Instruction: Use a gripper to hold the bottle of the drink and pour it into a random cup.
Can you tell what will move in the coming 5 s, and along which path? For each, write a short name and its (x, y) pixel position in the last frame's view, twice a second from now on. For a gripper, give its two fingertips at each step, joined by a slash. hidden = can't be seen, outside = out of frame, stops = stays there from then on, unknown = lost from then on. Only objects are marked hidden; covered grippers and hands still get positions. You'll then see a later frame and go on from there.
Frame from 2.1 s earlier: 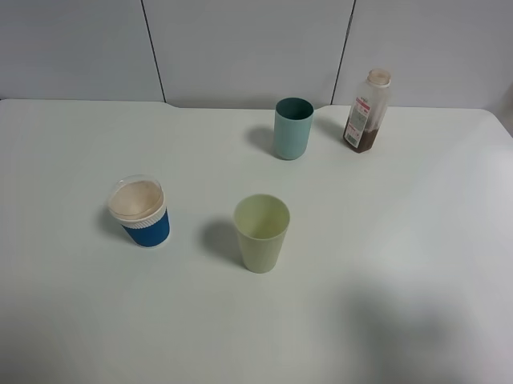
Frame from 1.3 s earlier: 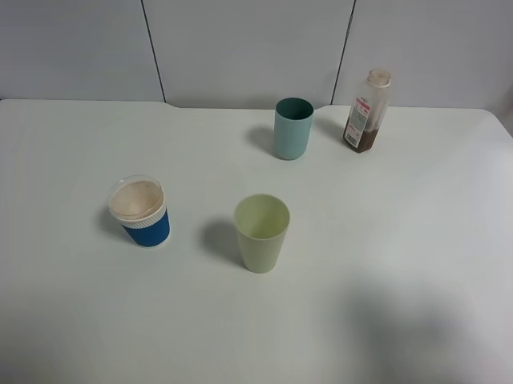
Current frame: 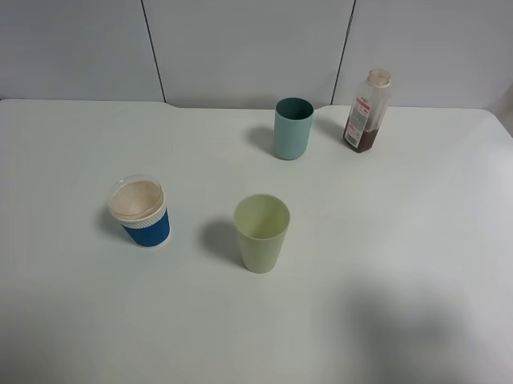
black robot gripper: outside outside outside outside outside (488, 160)/(507, 133) (455, 158)/(474, 128) (427, 167)/(442, 146) (401, 162)/(417, 147) (381, 148)/(399, 138) (372, 133)/(392, 125)

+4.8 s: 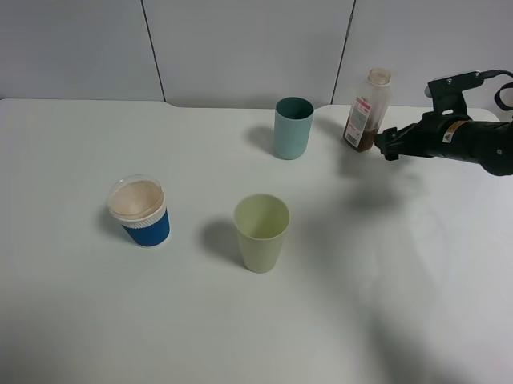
clear plastic drink bottle: (367, 111) (365, 109) (362, 104) (362, 105) (362, 104) (362, 104) (362, 104) (366, 102) (367, 98) (359, 83) (354, 67)
black robot gripper: (376, 141)/(394, 131) (366, 122)/(388, 117) (347, 123)/(374, 117) (345, 117)/(375, 113) (343, 109)/(377, 107) (343, 115)/(377, 113) (343, 121)/(377, 118) (351, 120)/(376, 118) (355, 117)/(374, 115) (348, 101)/(369, 98) (344, 89)/(366, 82)

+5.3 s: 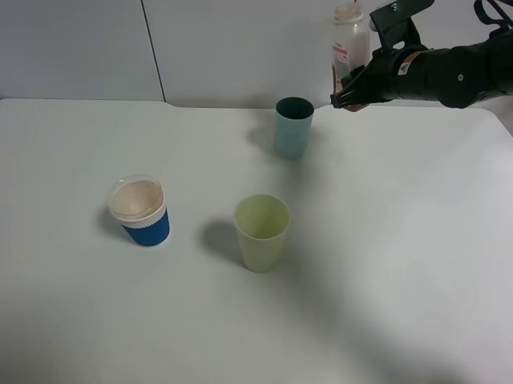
clear plastic drink bottle: (351, 58) (353, 60) (354, 75) (365, 71) (376, 67) (384, 63) (377, 62) (364, 59) (355, 57) (349, 66) (344, 74)
black robot gripper: (342, 82)/(364, 74) (349, 84)/(368, 73) (357, 97)/(372, 82) (367, 92)/(382, 78) (377, 87)/(392, 74) (385, 82)/(399, 70) (379, 81)/(393, 68) (368, 80)/(381, 66) (357, 79)/(372, 62) (353, 85)/(367, 67) (349, 92)/(362, 73)

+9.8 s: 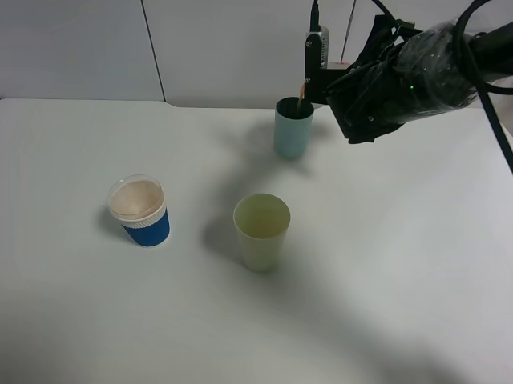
clear plastic drink bottle: (345, 83) (345, 84) (345, 85) (346, 85) (347, 85) (347, 85) (346, 85) (347, 79) (355, 36) (333, 11) (321, 43)
black robot gripper: (352, 94)/(358, 74) (353, 94)/(357, 74) (353, 94)/(357, 74) (354, 94)/(357, 74) (355, 94)/(357, 74) (354, 95)/(358, 75) (351, 97)/(359, 77) (350, 93)/(363, 75) (352, 59)/(377, 45) (324, 27)/(353, 19) (310, 63)/(341, 55)

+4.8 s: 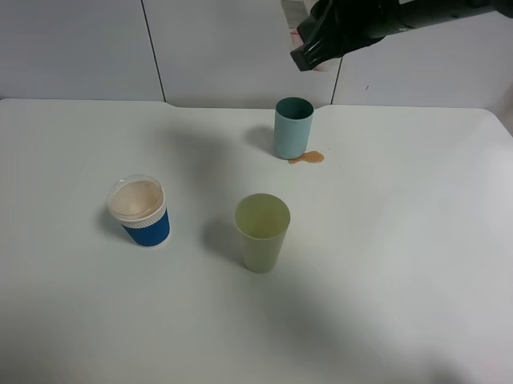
clear plastic drink bottle: (309, 14) (334, 73) (370, 119) (413, 143) (415, 173) (408, 169) (400, 166) (393, 161) (387, 157) (389, 159) (391, 160)
black robot gripper: (298, 31)/(328, 23) (323, 98)/(355, 90) (356, 148)/(389, 141) (395, 169)/(427, 167) (399, 195)/(428, 195) (393, 191)/(421, 190) (386, 187)/(414, 186) (380, 183)/(407, 182) (374, 178)/(402, 178) (368, 179)/(406, 176) (363, 180)/(410, 174)

